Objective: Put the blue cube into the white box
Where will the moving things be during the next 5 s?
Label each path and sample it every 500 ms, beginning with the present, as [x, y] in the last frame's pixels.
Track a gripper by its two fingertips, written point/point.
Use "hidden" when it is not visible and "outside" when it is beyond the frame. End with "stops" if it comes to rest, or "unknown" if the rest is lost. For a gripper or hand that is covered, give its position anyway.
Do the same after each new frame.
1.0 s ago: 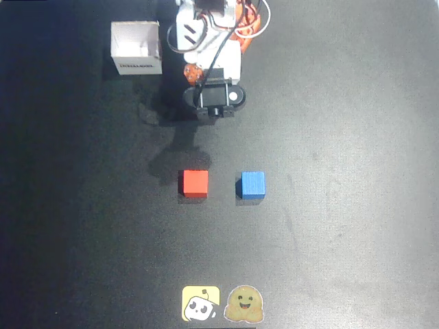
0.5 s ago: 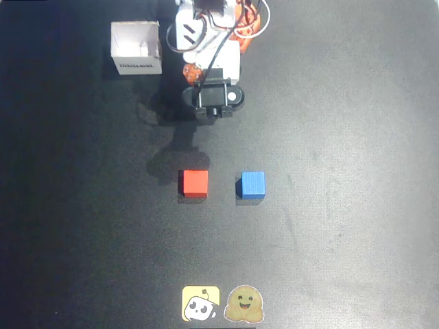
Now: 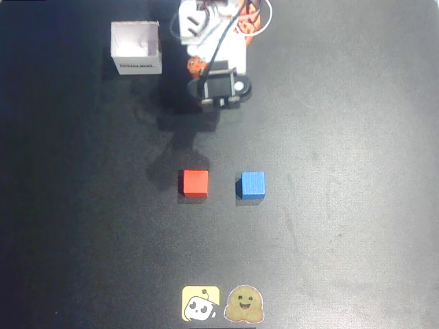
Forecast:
blue cube: [253, 185] [253, 185] [253, 185] [253, 185] [254, 185] [222, 165] [168, 130] [128, 65] [116, 30] [129, 25] [132, 29]
gripper: [214, 115]/[214, 115] [236, 142]/[236, 141] [256, 176]/[254, 164] [265, 186]/[261, 163] [272, 199]/[269, 176] [258, 201]/[258, 189] [186, 157]/[194, 146] [111, 81]/[125, 76] [93, 35]/[107, 32] [109, 37]/[123, 33] [112, 37]/[131, 30]

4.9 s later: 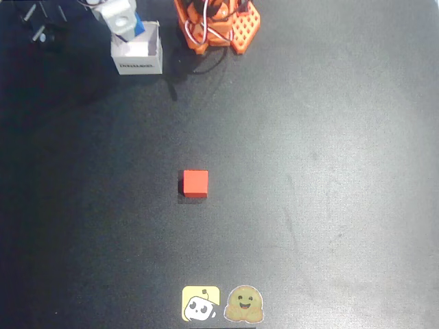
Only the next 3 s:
blue cube: [131, 25] [135, 45] hidden [135, 45] stops
gripper: [112, 37]/[127, 32] [109, 35]/[118, 32] [150, 109]/[150, 109] [208, 104]/[208, 104] [222, 122]/[222, 122] [213, 133]/[213, 133] [215, 117]/[215, 117]

